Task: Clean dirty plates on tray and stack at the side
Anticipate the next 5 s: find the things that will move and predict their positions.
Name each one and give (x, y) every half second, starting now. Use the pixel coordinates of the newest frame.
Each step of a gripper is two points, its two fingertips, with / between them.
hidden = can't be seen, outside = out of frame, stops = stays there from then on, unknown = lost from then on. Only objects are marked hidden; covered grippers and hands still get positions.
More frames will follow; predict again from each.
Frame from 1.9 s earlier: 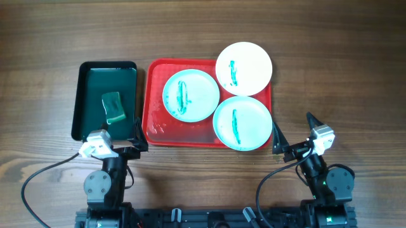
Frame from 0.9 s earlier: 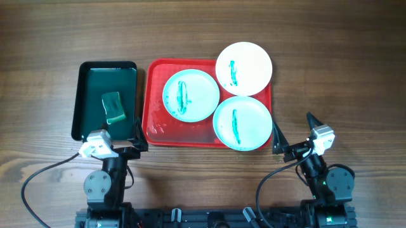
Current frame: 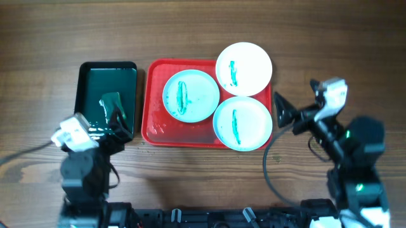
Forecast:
green sponge: (114, 108) (114, 108) (114, 108) (114, 108) (114, 109) (114, 110) (117, 108) (145, 99) (171, 97) (178, 105) (186, 97)
light blue plate: (191, 96) (191, 96) (191, 96) (189, 95) (186, 95) (183, 95) (181, 95) (180, 98) (179, 99) stops
robot's left gripper: (83, 121)/(116, 108) (94, 104)/(125, 88) (86, 103)/(110, 88) (86, 103)/(110, 87) (99, 106)/(113, 96) (108, 106)/(116, 101) (115, 108)/(115, 108) (133, 85)/(133, 85) (165, 90)/(165, 90) (174, 109)/(174, 109) (178, 80)/(178, 80)
robot's right gripper: (275, 92)/(309, 80) (262, 59)/(291, 55) (218, 87)/(226, 88) (216, 95)/(218, 95) (209, 92)/(210, 93) (209, 92)/(209, 92) (208, 92)/(208, 92) (204, 94)/(204, 94) stops

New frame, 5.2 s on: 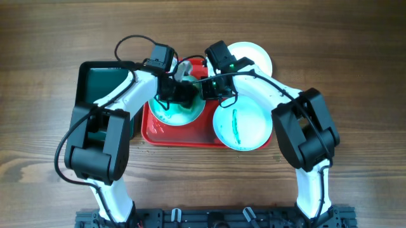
green sponge: (189, 94) (170, 85) (141, 84) (112, 82) (101, 83) (105, 82) (119, 80) (142, 80) (167, 81) (183, 92) (175, 81)
light blue plate: (177, 100) (180, 93) (184, 74) (189, 56) (190, 69) (184, 89) (186, 90) (189, 87) (187, 86) (190, 86) (186, 81)
robot's left gripper: (191, 98)/(191, 98) (165, 76)/(165, 76) (114, 69)/(114, 69) (99, 74)/(99, 74) (99, 76)/(100, 76) (107, 75)/(107, 75) (111, 74)/(111, 74) (164, 67)/(164, 67) (172, 78)/(172, 78) (186, 102)/(186, 102) (168, 76)/(168, 76)
robot's right gripper: (203, 96)/(204, 96) (205, 94)/(206, 94) (211, 97)/(211, 97) (208, 59)/(208, 59) (205, 67)/(205, 67) (198, 89)/(210, 88) (203, 83)/(203, 83) (218, 89)/(218, 89) (217, 88)/(217, 88) stops

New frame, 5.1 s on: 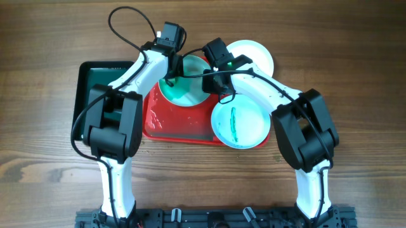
green sponge: (173, 77) (180, 78) (158, 81) (128, 85) (110, 87) stops
light blue plate: (185, 80) (189, 81) (194, 75) (199, 67) (201, 60) (205, 61) (252, 70) (312, 77) (318, 87) stops
robot's left gripper: (167, 70)/(167, 70) (185, 74)/(185, 74) (129, 72)/(129, 72) (107, 78)/(107, 78) stops
robot's right gripper: (213, 87)/(213, 87) (217, 87)/(217, 87) (205, 90)/(210, 90) (218, 83)/(218, 83) (214, 57)/(214, 57) (211, 69)/(211, 69) (300, 62)/(300, 62) (348, 97)/(348, 97) (318, 86)/(328, 92) (266, 97)/(273, 97) (268, 95)/(268, 95)

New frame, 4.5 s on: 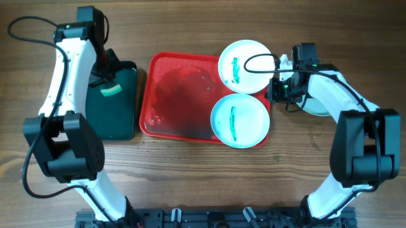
green sponge: (110, 87) (110, 87) (110, 87) (110, 87) (110, 86) (110, 82) (139, 87) (166, 92) (168, 99) (169, 106) (170, 111)
light blue plate: (240, 121) (243, 120) (246, 119) (246, 118) (236, 112) (188, 103) (185, 103) (184, 103) stops
robot's left gripper: (108, 80)/(108, 80) (108, 80)/(108, 80) (108, 80)/(108, 80) (108, 80)/(108, 80) (108, 80)/(108, 80) (108, 74)/(108, 74) (130, 68)/(131, 68) (169, 85)/(169, 85) (183, 95)/(183, 95) (166, 107)/(166, 107) (181, 113)/(181, 113)
robot's right gripper: (266, 96)/(274, 97) (268, 96)/(268, 96) (268, 97)/(276, 97) (271, 114)/(276, 116) (274, 119)/(274, 119) (214, 100)/(214, 100) (208, 99)/(214, 99) (211, 100)/(211, 100) (211, 100)/(211, 100) (207, 102)/(208, 102) (210, 101)/(211, 101)

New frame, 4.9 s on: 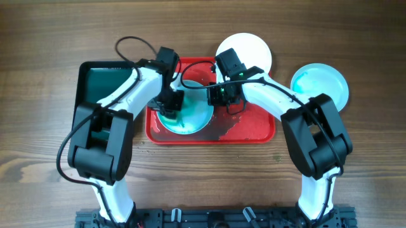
green sponge: (170, 111) (170, 108) (171, 105) (187, 112) (182, 95) (171, 98) (159, 77) (146, 78) stops
light blue plate: (185, 106) (185, 106) (185, 105) (187, 105) (187, 99) (185, 105) (185, 103) (191, 96) (205, 72) (204, 67) (196, 89)
robot's left gripper: (175, 111)/(175, 111) (195, 103)/(195, 103) (164, 96)/(164, 96) (198, 116)/(198, 116) (175, 82)/(175, 82) (172, 102)/(172, 102) (156, 72)/(156, 72) (146, 75)/(146, 75) stops
robot's right gripper: (210, 101)/(210, 101) (211, 100)/(212, 100) (210, 100)/(210, 100) (211, 100)/(212, 100) (213, 98)/(213, 98) (211, 101)/(212, 101) (209, 100)/(213, 101) (222, 93)/(222, 93) (229, 73)/(229, 73) (234, 67)/(234, 67) (223, 84)/(224, 84)

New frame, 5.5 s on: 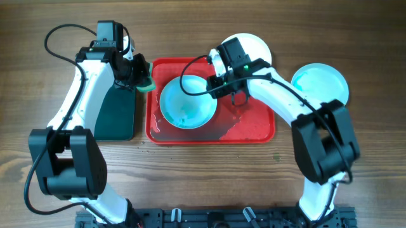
green sponge: (146, 78) (146, 78) (164, 75) (168, 82) (173, 89) (158, 74) (147, 73) (134, 80) stops
light blue plate: (188, 102) (183, 94) (184, 89) (184, 88) (183, 88) (182, 87) (181, 89) (207, 79) (210, 69) (211, 82) (322, 70)
robot's left gripper: (145, 76)/(145, 76) (145, 76)/(145, 76) (162, 72)/(162, 72) (167, 89)/(167, 89) (181, 92)/(181, 92) (156, 63)/(156, 63) (143, 61)/(143, 61) (132, 72)/(133, 72) stops
robot's right gripper: (207, 89)/(218, 86) (205, 80)/(205, 80) (211, 92)/(211, 92) (211, 92)/(211, 92) (210, 91)/(210, 91) (205, 93)/(215, 94) (205, 96)/(206, 96) (235, 73)/(235, 73) (225, 68)/(226, 68) (239, 73)/(239, 73) (351, 81)/(351, 81)

